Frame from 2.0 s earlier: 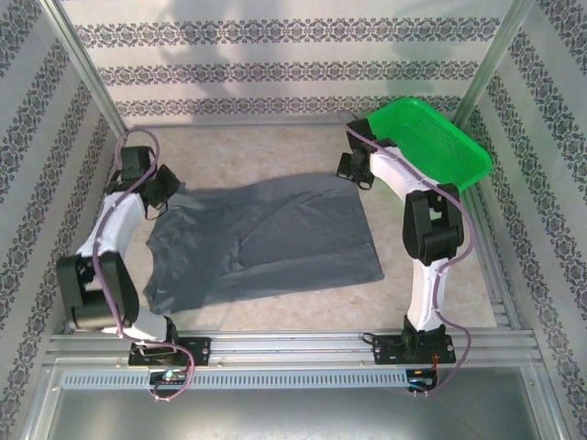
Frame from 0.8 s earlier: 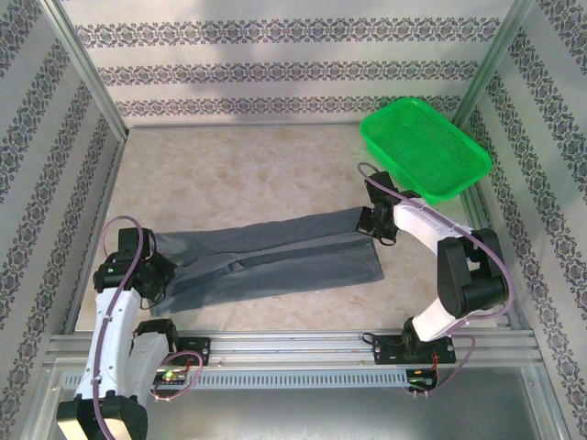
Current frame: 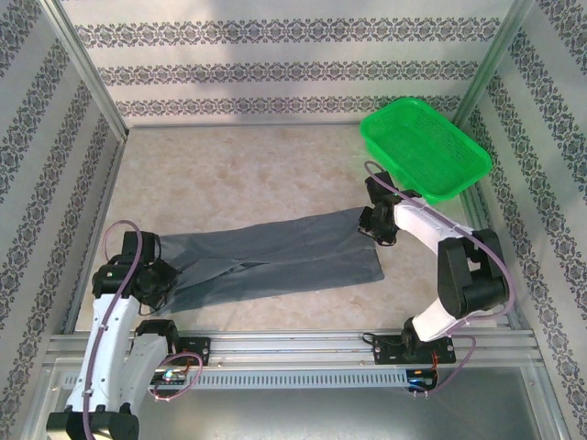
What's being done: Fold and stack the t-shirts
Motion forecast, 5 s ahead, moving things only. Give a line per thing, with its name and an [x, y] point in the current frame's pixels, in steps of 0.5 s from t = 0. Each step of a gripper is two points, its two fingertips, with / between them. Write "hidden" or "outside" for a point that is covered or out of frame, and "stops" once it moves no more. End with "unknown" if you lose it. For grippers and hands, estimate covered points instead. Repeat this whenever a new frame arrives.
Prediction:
dark grey t-shirt: [262, 260] [262, 260] [260, 262] [259, 263] [257, 246] [255, 218] stops
robot's left gripper: [171, 284]/[171, 284] [174, 293]/[174, 292] [169, 295]/[183, 280] [178, 256]/[186, 246] [170, 249]/[175, 239] [171, 210]/[179, 195] [185, 216]/[196, 206] [194, 223]/[205, 216] [199, 221]/[206, 218] [206, 224]/[206, 223] [217, 237]/[217, 237]
robot's right gripper: [363, 231]/[369, 234] [364, 239]/[366, 240] [365, 238]/[365, 238] [344, 223]/[346, 224] [345, 219]/[347, 220] [338, 181]/[339, 182] [313, 189]/[321, 193] [294, 208]/[302, 212] [294, 208]/[302, 212] [296, 206]/[304, 209] [300, 210]/[307, 214]

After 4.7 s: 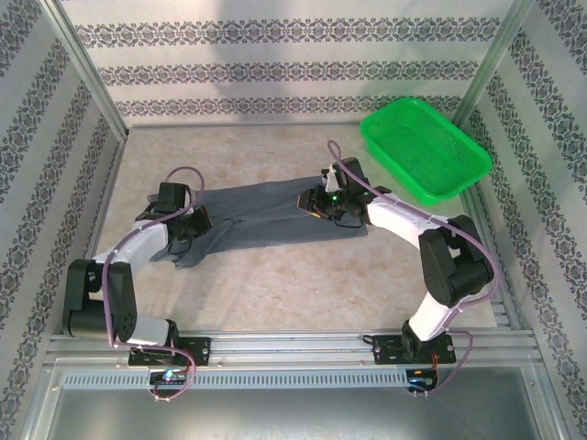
robot's left gripper: [209, 224]/[209, 224] [219, 243]/[219, 243] [234, 256]/[235, 255] [211, 257]/[219, 247] [164, 266]/[170, 254] [162, 234]/[166, 228] [161, 237]/[166, 231] [166, 243]/[170, 238] [168, 236]/[168, 236] [158, 207]/[158, 207] [156, 197]/[157, 197]
robot's right gripper: [297, 205]/[305, 208] [302, 212]/[310, 216] [305, 223]/[313, 227] [304, 223]/[312, 227] [293, 227]/[301, 231] [286, 226]/[294, 230] [283, 222]/[291, 226] [279, 218]/[286, 222] [279, 218]/[287, 223] [284, 216]/[292, 221] [290, 218]/[297, 223]

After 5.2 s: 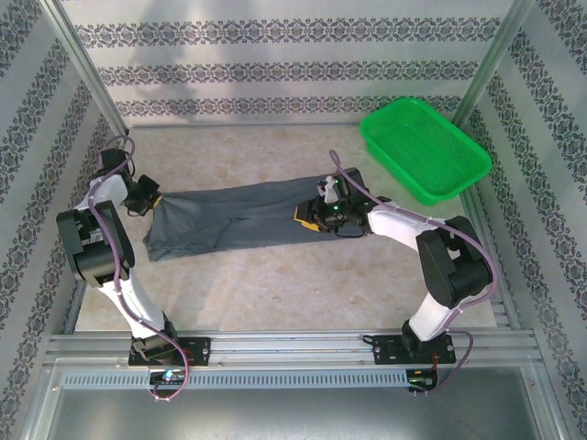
dark grey t-shirt: [256, 216] [256, 216] [259, 215] [278, 213] [294, 215] [294, 215] [292, 215] [286, 216] [279, 218] [278, 220] [277, 198]
robot's left gripper: [158, 197]/[159, 196] [173, 217]/[181, 207] [196, 237]/[200, 226] [223, 176]/[228, 167] [263, 158]/[270, 147] [236, 199]/[248, 185] [256, 286]/[270, 275] [263, 303]/[265, 301] [247, 299]/[247, 298] [250, 298]/[250, 298] [242, 242]/[242, 242]
robot's right gripper: [293, 217]/[301, 222] [327, 189]/[334, 193] [336, 199]/[345, 201] [343, 259]/[352, 262] [304, 273]/[315, 280] [341, 268]/[357, 276] [342, 283]/[343, 283] [328, 293]/[328, 293] [309, 295]/[310, 295] [319, 299]/[319, 299] [311, 232]/[311, 232]

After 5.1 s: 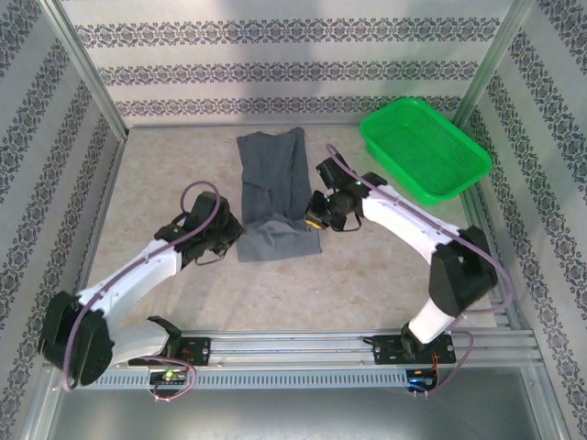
dark grey t-shirt: [276, 195] [276, 190] [276, 191] [275, 185] [278, 197] [284, 219] [285, 215] [284, 199] [277, 197] [238, 185] [200, 174]
robot's left gripper: [241, 229]/[241, 229] [245, 195]/[248, 190] [241, 246]/[250, 234] [248, 250]/[251, 246] [249, 226]/[249, 226] [246, 282]/[247, 282] [248, 229]/[248, 229] [254, 167]/[262, 156] [267, 226]/[278, 211] [290, 225]/[294, 214] [239, 188]/[239, 187]
robot's right gripper: [308, 221]/[308, 221] [295, 186]/[307, 193] [313, 218]/[328, 226] [306, 236]/[314, 241] [307, 232]/[307, 232] [319, 290]/[319, 290] [321, 227]/[321, 227] [311, 165]/[319, 175] [330, 175]/[342, 187] [333, 216]/[344, 227] [338, 217]/[349, 228]

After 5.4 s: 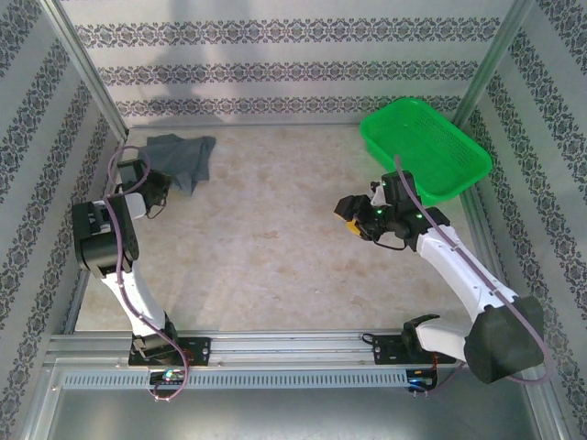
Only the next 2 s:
robot's left gripper: [169, 178]/[169, 178] [159, 189]/[167, 165] [143, 202]/[165, 177] [159, 230]/[190, 221] [167, 225]/[198, 221]
robot's right gripper: [333, 211]/[345, 223] [328, 184]/[340, 198] [368, 173]/[394, 191] [388, 217]/[421, 221] [387, 206]/[419, 209]

